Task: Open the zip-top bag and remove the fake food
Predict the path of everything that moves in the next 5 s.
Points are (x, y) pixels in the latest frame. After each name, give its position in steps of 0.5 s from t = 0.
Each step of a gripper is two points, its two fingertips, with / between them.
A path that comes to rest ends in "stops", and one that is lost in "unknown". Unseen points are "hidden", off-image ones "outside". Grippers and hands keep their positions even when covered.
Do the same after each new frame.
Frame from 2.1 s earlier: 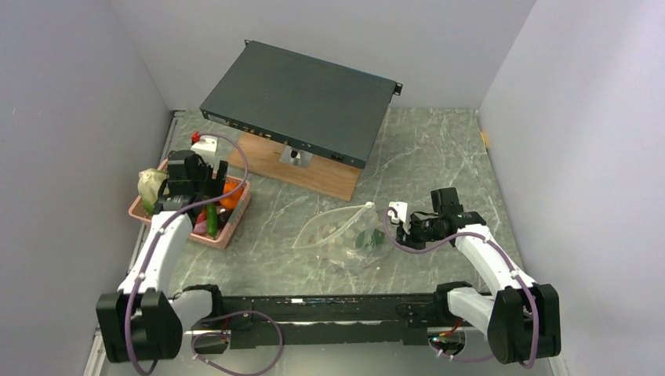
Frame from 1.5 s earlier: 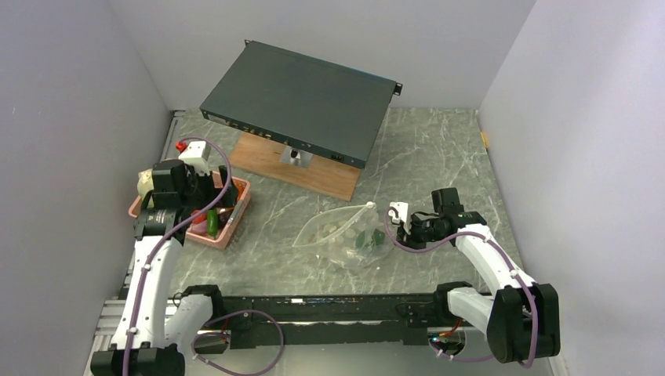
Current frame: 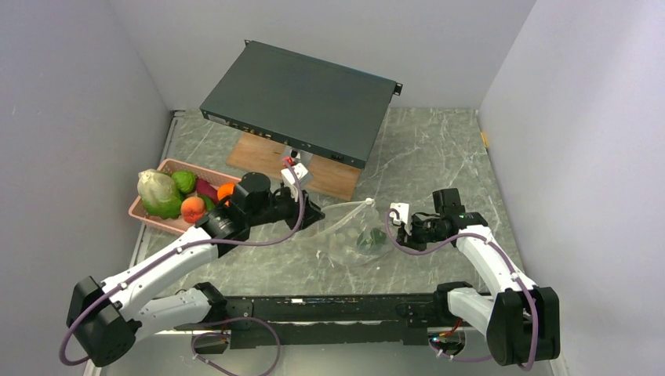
dark green fake pepper: (371, 240) (372, 240) (371, 242) (369, 244) (367, 244) (365, 243) (362, 239) (359, 238) stops
robot's left gripper: (320, 210)/(324, 215) (325, 215)/(325, 215) (339, 233)/(341, 236) (352, 248)/(354, 253) (353, 251)/(357, 258) (350, 241)/(356, 249) (346, 239)/(353, 246) (347, 238)/(354, 246) (348, 234)/(357, 243) (351, 229)/(367, 248) (353, 229)/(368, 248)
robot's right gripper: (395, 243)/(395, 242) (395, 243)/(395, 242) (393, 243)/(393, 242) (387, 248)/(387, 245) (383, 254)/(383, 250) (382, 259)/(381, 244) (377, 245)/(378, 225) (370, 241)/(375, 219) (372, 245)/(373, 237) (370, 245)/(370, 244) (371, 246)/(371, 245)

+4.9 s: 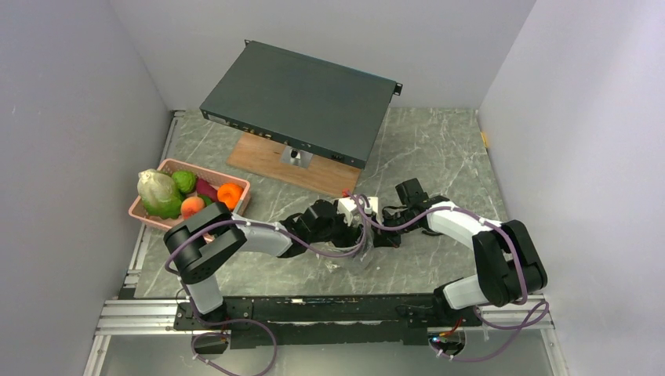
clear zip-top bag: (352, 244) (351, 243) (350, 242) (347, 241) (342, 239) (339, 238) (339, 238) (339, 238) (340, 234) (345, 224) (350, 219)
dark green fake pepper: (359, 236) (357, 234) (352, 230) (345, 224) (317, 214) hidden hidden hidden (221, 216) stops
robot's left gripper: (353, 230)/(368, 247) (355, 232)/(366, 244) (347, 226)/(358, 239) (341, 216)/(353, 230) (316, 209)/(328, 225) (251, 191)/(271, 199) (213, 200)/(235, 198) (208, 206)/(228, 201) (201, 204)/(230, 195) (214, 194)/(242, 187) (228, 190)/(253, 188)
robot's right gripper: (370, 246)/(370, 245) (371, 245)/(371, 245) (370, 244)/(370, 244) (370, 243)/(370, 243) (370, 243)/(370, 243) (370, 243)/(370, 243) (370, 243)/(370, 242) (370, 242)/(370, 242) (372, 240)/(372, 239) (377, 232)/(377, 231) (390, 225)/(397, 209)

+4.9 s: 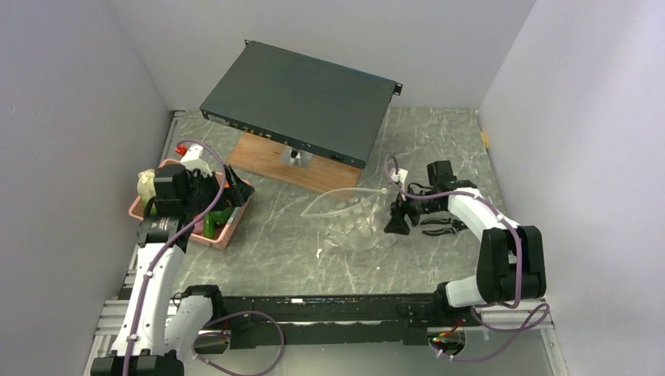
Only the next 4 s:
robot's left gripper: (226, 192)/(252, 188) (222, 186)/(249, 184) (200, 189)/(233, 187) (199, 196)/(231, 194) (200, 202)/(231, 197) (198, 198)/(227, 190) (206, 194)/(234, 187) stops
robot's right gripper: (385, 230)/(390, 215) (417, 195)/(432, 175) (443, 171)/(470, 159) (451, 171)/(483, 167) (446, 166)/(476, 164) (442, 161)/(469, 162) (440, 161)/(465, 164) stops

